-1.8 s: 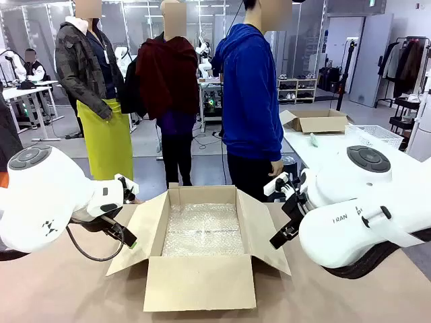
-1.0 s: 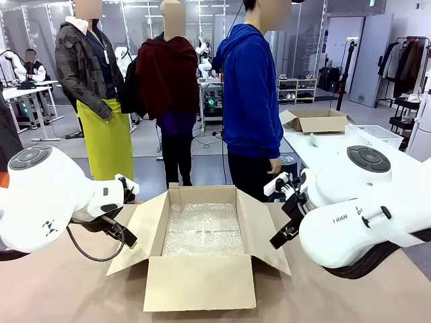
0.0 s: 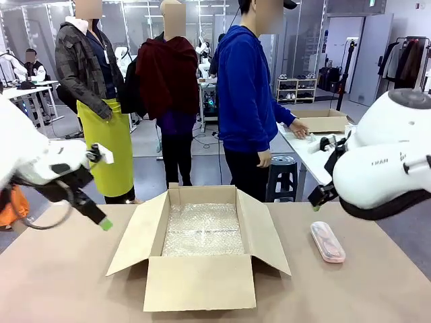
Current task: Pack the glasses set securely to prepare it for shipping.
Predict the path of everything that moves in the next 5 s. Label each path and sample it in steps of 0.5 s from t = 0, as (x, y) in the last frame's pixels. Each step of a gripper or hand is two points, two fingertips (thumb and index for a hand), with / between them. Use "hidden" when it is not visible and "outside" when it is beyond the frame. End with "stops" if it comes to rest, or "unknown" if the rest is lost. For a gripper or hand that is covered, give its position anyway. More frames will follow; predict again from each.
pink glasses case: (327, 242) (327, 242) (327, 242) (327, 242) (327, 242) (327, 242) (329, 242) (334, 228) (323, 204) (277, 185) (224, 187)
green glasses case: (314, 140) (314, 140) (308, 127) (304, 126) (306, 122) (304, 116) (297, 114) (295, 114) (296, 115) hidden hidden
hand on the left: (269, 164)/(262, 168) (263, 164)/(256, 167) (310, 134)/(310, 142) outside (374, 133)/(378, 136) (334, 99)/(333, 106) (311, 103)/(308, 111) (304, 104)/(300, 113) (306, 102)/(303, 111) outside outside
hand on the right: (308, 129)/(305, 138) (314, 132)/(310, 140) (302, 120)/(303, 126) (298, 121)/(298, 129) outside (298, 115)/(299, 121) (292, 114)/(292, 119) (290, 113)/(290, 118) (291, 113)/(290, 119) outside outside
robot's left gripper: (110, 228)/(94, 212) (79, 216)/(71, 203) stops
robot's right gripper: (343, 198)/(316, 207) (353, 208)/(324, 212) (353, 208)/(324, 212) (347, 224)/(319, 225) (341, 236)/(314, 236) (339, 242)/(313, 242) (332, 246)/(319, 246) (340, 233)/(321, 233) (334, 207)/(318, 212) (276, 179)/(272, 192) (223, 182)/(224, 195)

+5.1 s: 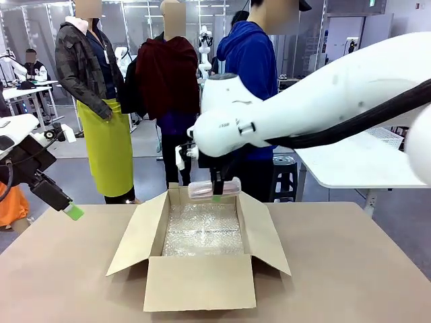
pink glasses case: (214, 188) (202, 207) (203, 215) (206, 222) stops
hand on the left: outside outside outside (299, 113)/(301, 118) outside outside outside outside outside (300, 131)/(300, 138) (302, 138)/(301, 147)
robot's right gripper: (217, 184)/(218, 197) (203, 203)/(202, 216) (205, 211)/(203, 224) (209, 210)/(206, 227) (208, 208)/(205, 227) (209, 209)/(206, 227) (209, 209)/(206, 227) (212, 198)/(208, 216) (236, 177)/(227, 194) (275, 190)/(259, 205) (311, 199)/(291, 213)

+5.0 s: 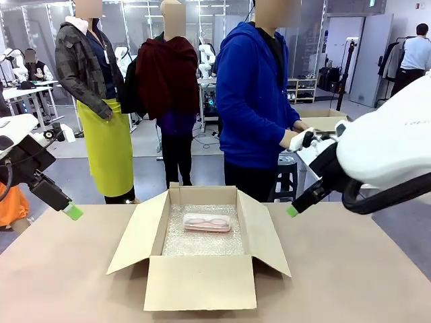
green glasses case: hidden (311, 169) (319, 213) (325, 231) (329, 242) stops
hand on the left: (302, 138)/(301, 147) (305, 166)/(302, 177) (317, 200)/(304, 215) (328, 216)/(310, 228) (327, 206)/(316, 213) (290, 181)/(285, 186) (309, 158)/(304, 165) (319, 157)/(316, 164) (319, 157)/(317, 164) (314, 154)/(312, 161) (312, 156)/(310, 164)
hand on the right: (310, 128)/(307, 134) (312, 138)/(310, 149) (314, 139)/(310, 151) (312, 138)/(308, 147) (310, 133)/(306, 141) (308, 128)/(304, 135) (305, 127)/(302, 133) (307, 131)/(305, 137) (309, 134)/(307, 141) outside outside
robot's right gripper: (311, 199)/(291, 213) (342, 209)/(319, 222) (341, 210)/(318, 223) (341, 209)/(319, 222) (341, 209)/(319, 222) (341, 209)/(319, 222) (341, 209)/(319, 222) (346, 209)/(321, 219) (361, 205)/(334, 208) (351, 217)/(324, 219) (343, 230)/(316, 232)

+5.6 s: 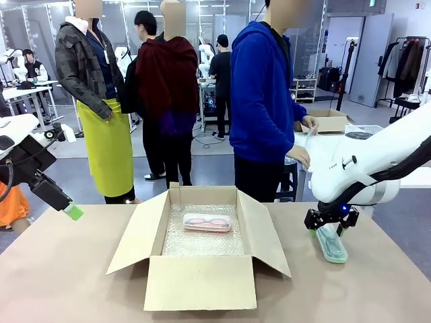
green glasses case: (329, 242) (330, 243) (331, 219) (315, 194) (240, 196) (203, 212) (206, 237) (207, 248) stops
hand on the left: (308, 159)/(308, 168) (306, 141)/(303, 148) (316, 141)/(314, 148) outside (340, 155)/(335, 161) (358, 159)/(354, 165) outside outside outside (323, 92)/(326, 97) (323, 91)/(326, 95)
hand on the right: (312, 124)/(316, 133) (315, 124)/(319, 129) (318, 126)/(322, 131) outside (335, 138)/(337, 145) outside outside outside outside outside outside
robot's right gripper: (337, 236)/(315, 236) (331, 240)/(322, 240) (335, 223)/(317, 224) (310, 189)/(301, 198) (233, 191)/(230, 205) (199, 205)/(194, 217) (197, 235)/(193, 248) (199, 232)/(194, 250) (200, 227)/(195, 247) stops

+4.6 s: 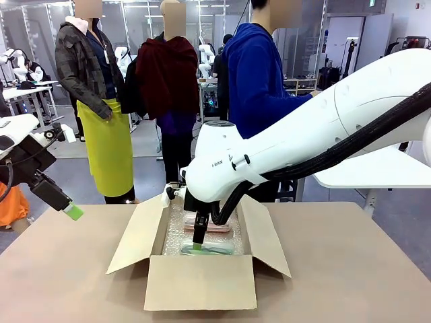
hand on the left: (323, 92)/(326, 97) (323, 90)/(327, 95) (333, 71)/(332, 78) (330, 70)/(329, 77) (328, 69)/(326, 76) (328, 77)/(326, 83) (341, 119)/(339, 126) (330, 124)/(329, 131) (323, 132)/(320, 137) (319, 126)/(317, 133) (312, 137)/(307, 146)
hand on the right: outside outside (292, 104)/(296, 108) (295, 103)/(300, 108) (298, 103)/(305, 108) (300, 103)/(308, 108) outside outside outside (302, 110)/(307, 114) (290, 119)/(295, 122)
robot's left gripper: (80, 217)/(71, 203) (80, 217)/(71, 203) (83, 216)/(74, 206) (112, 198)/(102, 205) (121, 198)/(111, 208) (120, 209)/(109, 219) (123, 211)/(112, 220) (125, 188)/(113, 205) (121, 204)/(111, 224) (122, 212)/(113, 233) (129, 225)/(124, 248)
robot's right gripper: (200, 228)/(195, 248) (200, 228)/(195, 248) (200, 222)/(194, 241) (235, 192)/(220, 209) (294, 203)/(271, 215) (352, 204)/(321, 208) stops

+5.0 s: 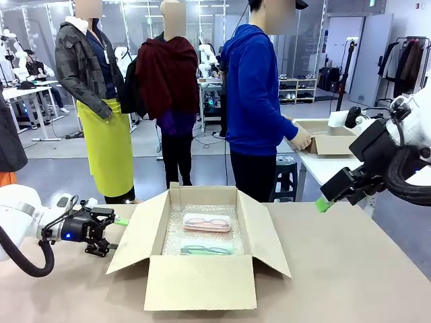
pink glasses case: (207, 223) (207, 223) (207, 223) (206, 223) (202, 224) (192, 224) (150, 221) (109, 222) (91, 224) stops
green glasses case: (207, 249) (207, 249) (207, 249) (205, 249) (200, 251) (187, 251) (140, 246) (91, 248) (70, 251) stops
open cardboard box lined with bubble wrap: (201, 242) (200, 242) (199, 241) (196, 242) (191, 243) (177, 244) (129, 240) (80, 242) (60, 244) stops
open cardboard box: (325, 138) (324, 137) (323, 134) (322, 132) (322, 131) (322, 130) (322, 130) (321, 128) (321, 127) (316, 131) (309, 138)
hand on the left: (312, 137)/(307, 146) (314, 143)/(307, 151) (312, 145)/(305, 152) (310, 145)/(303, 153) (310, 146)/(303, 153) (309, 146)/(302, 153) (309, 146)/(302, 153) (308, 146)/(301, 153) (308, 147)/(301, 153) (298, 148)/(292, 156) (280, 148)/(275, 160)
hand on the right: (290, 119)/(295, 122) (292, 118)/(298, 119) outside outside outside outside outside outside outside outside (286, 131)/(279, 139)
robot's left gripper: (129, 225)/(124, 248) (135, 227)/(134, 235) (135, 226)/(135, 227) (137, 225)/(137, 226) (137, 225)/(137, 226) (117, 228)/(117, 229) (67, 226)/(67, 227) (19, 225)/(19, 226) outside outside outside

